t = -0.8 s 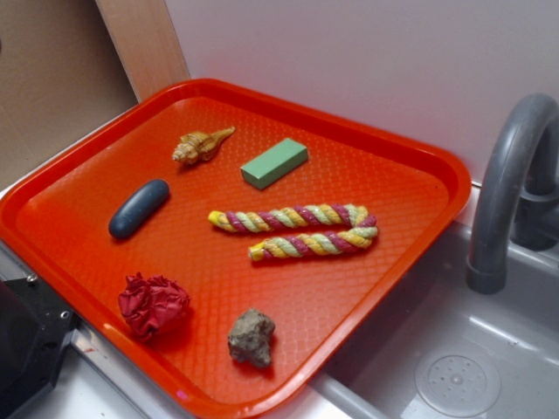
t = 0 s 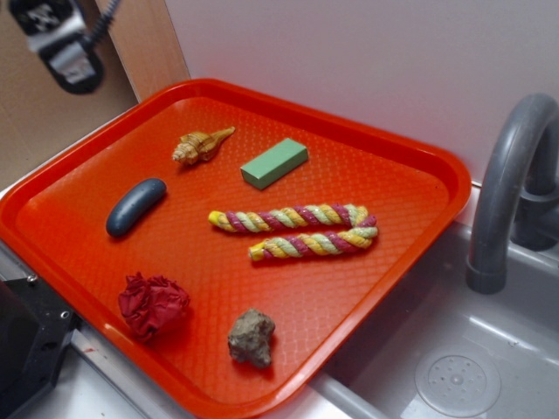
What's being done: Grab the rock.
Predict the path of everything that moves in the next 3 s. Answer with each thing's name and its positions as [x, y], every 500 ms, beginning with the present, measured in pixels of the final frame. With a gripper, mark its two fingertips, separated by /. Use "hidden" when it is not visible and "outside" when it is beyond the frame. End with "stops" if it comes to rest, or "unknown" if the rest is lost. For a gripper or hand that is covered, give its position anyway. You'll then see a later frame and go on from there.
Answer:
gray-brown rock: [252, 338] [252, 338] [252, 338] [252, 338] [252, 338] [247, 332] [242, 326]
robot's right gripper: [84, 33]/[97, 74] [226, 151]/[198, 213] [246, 266]/[196, 331] [254, 325]/[210, 407] [266, 292]/[237, 373] [284, 325]/[261, 387] [252, 241]/[244, 293]

